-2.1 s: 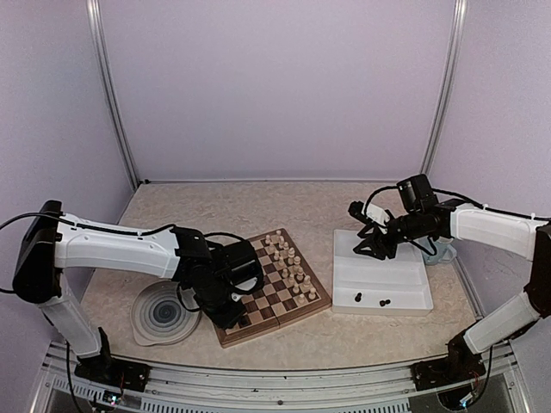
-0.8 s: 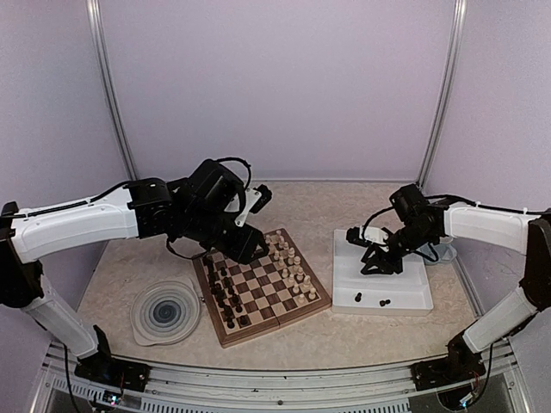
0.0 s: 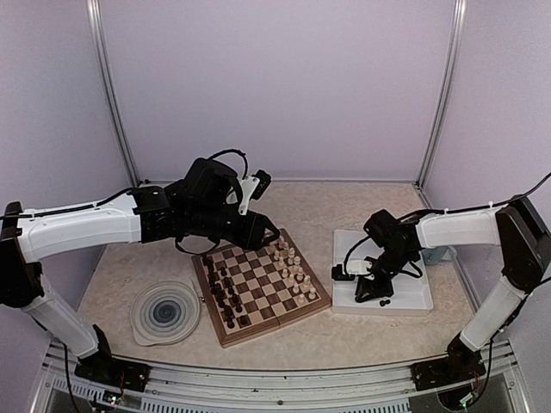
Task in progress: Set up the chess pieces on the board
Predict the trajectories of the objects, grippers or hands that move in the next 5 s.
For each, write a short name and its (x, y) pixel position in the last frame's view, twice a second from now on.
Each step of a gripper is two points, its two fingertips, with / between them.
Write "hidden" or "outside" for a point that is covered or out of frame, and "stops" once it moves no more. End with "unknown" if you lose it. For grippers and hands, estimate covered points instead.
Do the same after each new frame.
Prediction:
black chess pawn: (358, 298) (339, 252) (298, 269) (272, 280) (272, 282) (272, 283) (272, 283) (264, 277) (226, 248) (220, 259) (219, 263)
robot's left gripper: (264, 229)/(278, 234) (234, 215)/(249, 220) (195, 218)/(210, 220) (200, 226)/(215, 229) (239, 252)/(254, 260) (261, 273)/(273, 282) (270, 280)/(276, 284) (265, 273)/(268, 275) (222, 244)/(225, 245) (219, 256)/(222, 257) (217, 260)/(221, 262)
robot's right gripper: (358, 301)/(358, 295) (340, 254)/(340, 251) (280, 268)/(279, 265) (272, 285)/(271, 278) (300, 262)/(298, 250) (357, 248)/(360, 235) (355, 246)/(358, 233) (354, 250)/(356, 237) (353, 252)/(356, 239) stops

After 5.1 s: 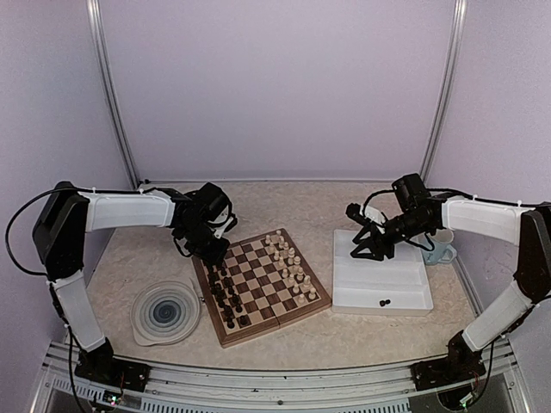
black chess pawn: (385, 303) (385, 303) (385, 303) (385, 303) (385, 303) (384, 302) (378, 286) (368, 259) (356, 253) (353, 253) (351, 254)
robot's left gripper: (217, 260)/(221, 262) (218, 244)/(227, 248) (244, 230)/(253, 235) (254, 198)/(264, 201) (269, 191)/(279, 193) (271, 206)/(281, 209) (300, 221)/(311, 227) (328, 234)/(338, 237) (342, 252)/(351, 251) (348, 257)/(353, 255) (348, 255)/(350, 254)
robot's right gripper: (353, 254)/(355, 242) (361, 258)/(363, 247) (388, 300)/(388, 291) (380, 274)/(379, 265) (391, 306)/(388, 297) (387, 308)/(385, 300) (384, 293)/(384, 290) (370, 265)/(370, 262) (355, 256)/(355, 252) (354, 257)/(354, 252) (355, 255)/(355, 239)

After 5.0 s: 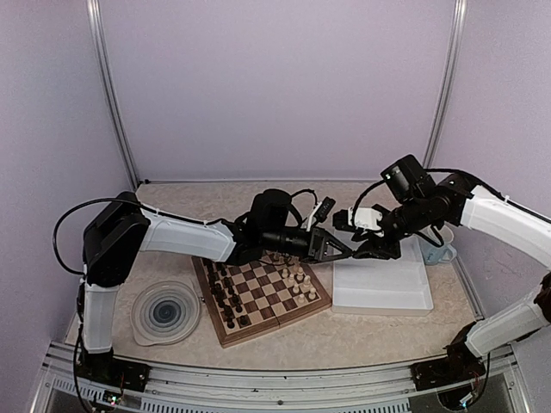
black chess pawn: (351, 254) (348, 227) (352, 221) (355, 219) (354, 221) (324, 218) (286, 256) (256, 287) (256, 293) stops
robot's left gripper: (348, 255)/(350, 254) (342, 230)/(343, 231) (344, 220)/(345, 221) (350, 221)/(352, 223) (350, 222)/(355, 225) (284, 220)/(298, 228) (166, 201)/(185, 199) (153, 206)/(172, 202) (165, 212)/(186, 210) (221, 245)/(238, 253) (247, 286)/(258, 295)
robot's right gripper: (355, 255)/(355, 239) (364, 209)/(364, 199) (366, 218)/(358, 215) (361, 220)/(356, 217) (355, 219)/(355, 219) (320, 221)/(320, 220) (270, 273)/(269, 271) (257, 294)/(257, 291) (261, 301)/(258, 285) (332, 244)/(334, 229) (376, 221)/(382, 208)

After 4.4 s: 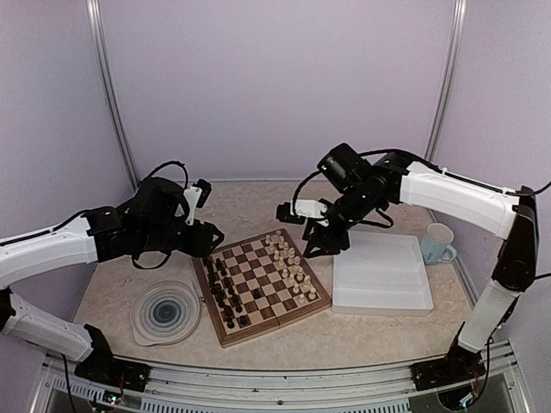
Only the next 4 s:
black chess pawn: (256, 293) (256, 293) (256, 293) (256, 293) (233, 265) (217, 249) (215, 253) stops
robot's left gripper: (204, 231)/(223, 237) (245, 280)/(258, 290) (256, 286)/(262, 291) (257, 292)/(260, 294) (228, 253)/(230, 254) (215, 245)/(218, 246) (213, 250)/(216, 251) (213, 252)/(219, 254) (210, 223)/(224, 227)
robot's right gripper: (306, 256)/(306, 239) (375, 222)/(382, 209) (374, 221)/(380, 207) (374, 222)/(380, 208) (374, 222)/(379, 208) (374, 224)/(379, 210) (373, 225)/(379, 210) (373, 226)/(379, 211) (375, 184)/(390, 162)

